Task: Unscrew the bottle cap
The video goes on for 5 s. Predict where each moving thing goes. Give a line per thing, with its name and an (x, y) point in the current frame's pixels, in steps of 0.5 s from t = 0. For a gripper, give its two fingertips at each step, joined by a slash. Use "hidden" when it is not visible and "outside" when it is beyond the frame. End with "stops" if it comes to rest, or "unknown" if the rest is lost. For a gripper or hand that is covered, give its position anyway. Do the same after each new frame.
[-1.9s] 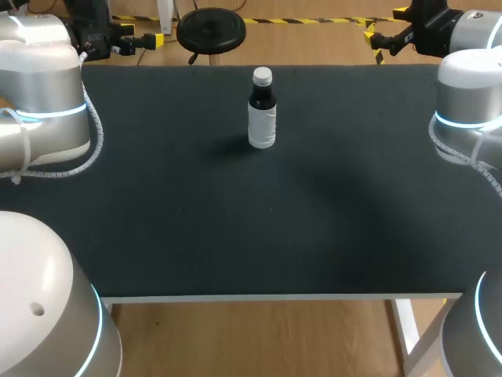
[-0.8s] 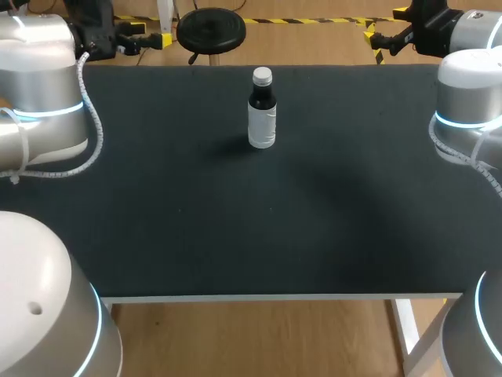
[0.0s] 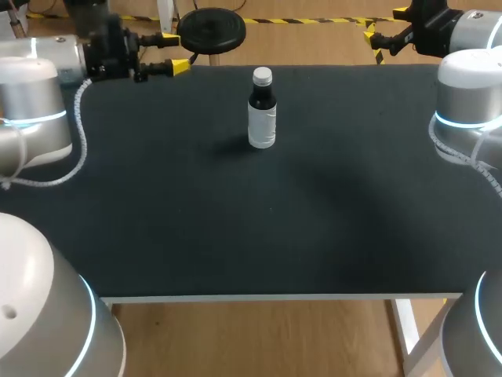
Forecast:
left gripper: (190, 65)/(180, 40) (206, 80)/(202, 54) (223, 89)/(222, 63) (238, 99)/(239, 74) (246, 100)/(249, 75) (255, 101)/(259, 76) (262, 102)/(265, 76) (264, 102)/(268, 77) (266, 101)/(269, 78) (265, 97)/(267, 78) (263, 93)/(265, 78)

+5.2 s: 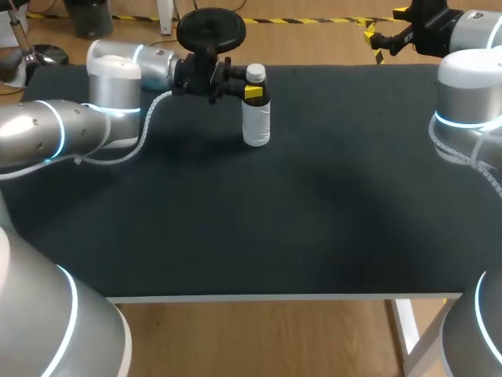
right gripper: (364, 36)/(393, 13) (364, 36)/(393, 13) (364, 36)/(393, 13) (364, 36)/(393, 13) (364, 36)/(393, 13) (361, 37)/(389, 14) (349, 44)/(372, 20) (336, 50)/(354, 26) (317, 58)/(335, 34) (293, 68)/(313, 44) (274, 75)/(297, 53)

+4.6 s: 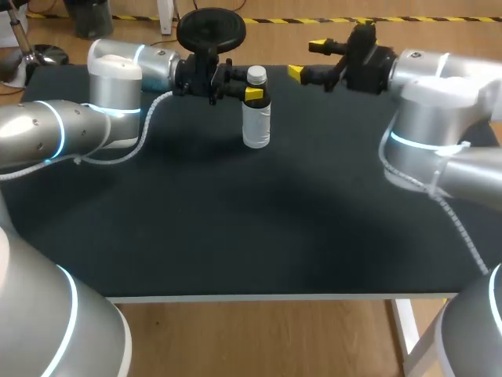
right gripper: (288, 70)/(309, 46) (270, 76)/(294, 54) (255, 81)/(281, 60) (250, 79)/(277, 59) (247, 77)/(274, 58) (245, 76)/(271, 58) (243, 75)/(268, 57) (240, 73)/(264, 56) (242, 71)/(260, 58) (242, 70)/(255, 60) (241, 72)/(251, 62)

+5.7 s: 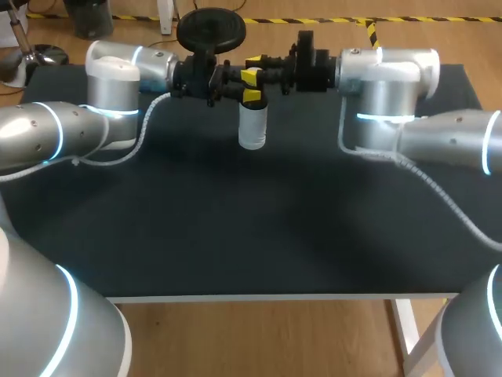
right gripper: (241, 75)/(246, 64) (241, 78)/(239, 67) (245, 80)/(238, 68) (249, 85)/(235, 70) (257, 79)/(240, 59) (260, 69)/(247, 46) (264, 66)/(250, 45) (259, 60)/(251, 46) (250, 57)/(253, 49) (243, 61)/(254, 53) (243, 69)/(262, 60)

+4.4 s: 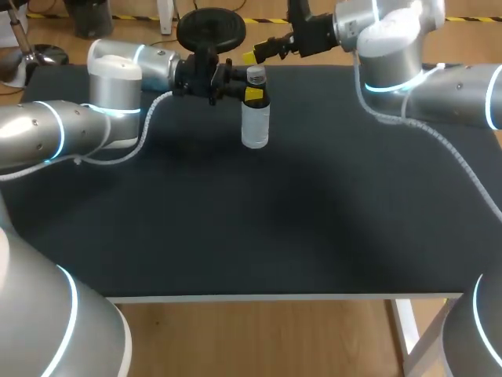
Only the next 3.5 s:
right gripper: (242, 59)/(253, 52) (244, 68)/(262, 60) (240, 72)/(264, 61) (238, 75)/(266, 63) (245, 74)/(261, 64) (260, 76)/(277, 67) (276, 79)/(292, 70) (291, 81)/(307, 72)

